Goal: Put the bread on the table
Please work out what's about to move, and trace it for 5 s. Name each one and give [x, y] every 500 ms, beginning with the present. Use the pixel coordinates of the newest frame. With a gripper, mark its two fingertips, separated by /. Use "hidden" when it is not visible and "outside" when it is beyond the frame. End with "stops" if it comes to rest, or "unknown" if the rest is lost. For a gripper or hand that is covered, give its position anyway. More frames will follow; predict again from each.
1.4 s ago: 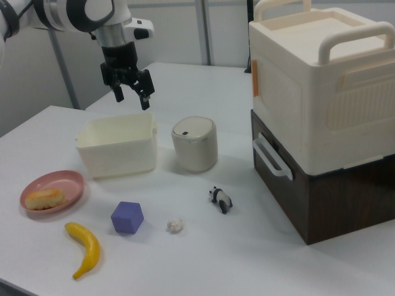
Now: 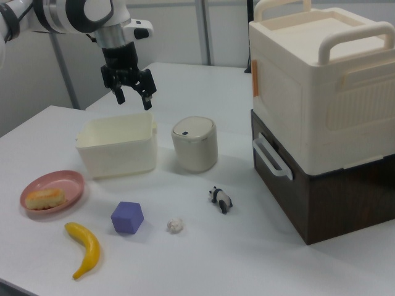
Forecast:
gripper: [148, 109]/[124, 104] [148, 109]/[123, 104] [137, 117]/[113, 112] [96, 127]/[69, 125] [71, 145]/[44, 145] [46, 160]/[19, 160] [36, 173]/[9, 174] [49, 190]/[23, 191] [56, 191]/[31, 191] [60, 196]/[35, 195] [57, 200]/[41, 200]

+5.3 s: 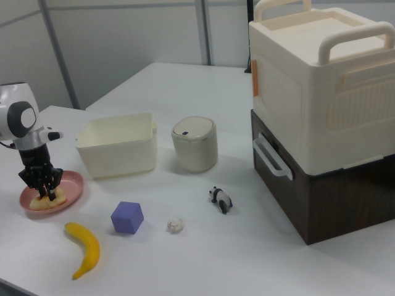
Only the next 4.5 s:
golden bread loaf: [48, 199] [79, 181] [111, 163] [134, 168] [151, 188] stops
gripper: [53, 200]/[46, 200] [73, 177]/[66, 177] [110, 160]/[104, 159] [142, 164]/[135, 163] [148, 166]/[131, 163] [159, 138]/[136, 133] [154, 122]/[130, 117] [151, 115]/[128, 110] [146, 109]/[122, 103] [148, 107]/[124, 101]

